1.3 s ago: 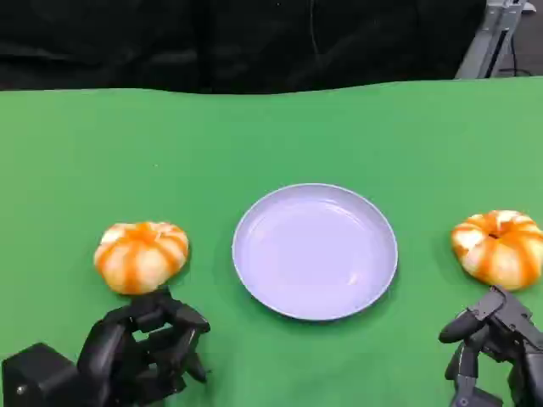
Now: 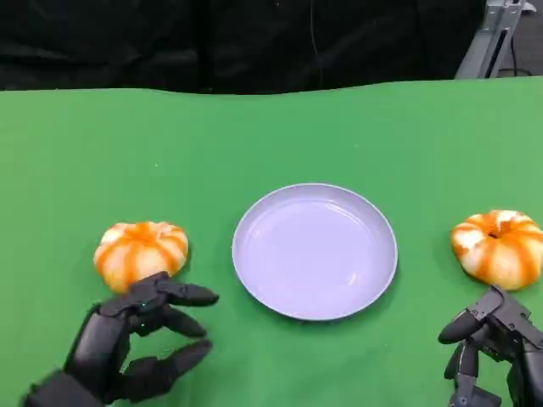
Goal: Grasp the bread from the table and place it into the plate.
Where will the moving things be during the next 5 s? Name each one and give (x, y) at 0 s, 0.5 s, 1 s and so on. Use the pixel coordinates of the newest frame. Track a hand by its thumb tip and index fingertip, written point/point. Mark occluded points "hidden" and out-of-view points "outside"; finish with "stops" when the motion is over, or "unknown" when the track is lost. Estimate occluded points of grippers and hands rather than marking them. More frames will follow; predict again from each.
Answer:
orange-striped round bread: (141, 257) (141, 257) (141, 257) (141, 257) (141, 257) (141, 257) (142, 256) (147, 254) (156, 243) (175, 216) (246, 201)
left robot hand: (210, 343)/(218, 298) (206, 335)/(205, 247) (199, 318)/(195, 206) (192, 302)/(191, 184) (182, 290)/(189, 175) (169, 287)/(187, 190) (163, 287)/(183, 209) (168, 283)/(186, 221) (187, 264)/(197, 230) (209, 234)/(220, 209) (279, 218)/(294, 197)
right robot hand: (471, 343)/(440, 339) (468, 341)/(437, 337) (465, 339)/(434, 336) (464, 338)/(433, 335) (465, 338)/(433, 334) (464, 340)/(433, 337) (464, 342)/(431, 339) (463, 342)/(431, 339) (462, 338)/(429, 335) stops

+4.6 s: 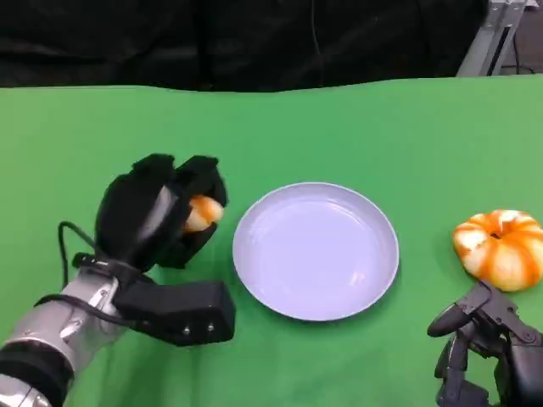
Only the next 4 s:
orange-striped round bread: (180, 210) (255, 204) (293, 220) (306, 233) (304, 234) (300, 235) (309, 235) stops
left robot hand: (214, 227)/(225, 203) (287, 222)/(303, 200) (316, 241)/(343, 208) (304, 261)/(366, 176) (312, 279)/(345, 171) (277, 280)/(302, 176) (204, 293)/(233, 275) (190, 314)/(214, 309) (181, 326)/(202, 330)
right robot hand: (461, 337)/(428, 332) (461, 337)/(428, 333) (461, 339)/(429, 335) (460, 340)/(426, 337) (462, 342)/(428, 339) (462, 344)/(428, 342) stops

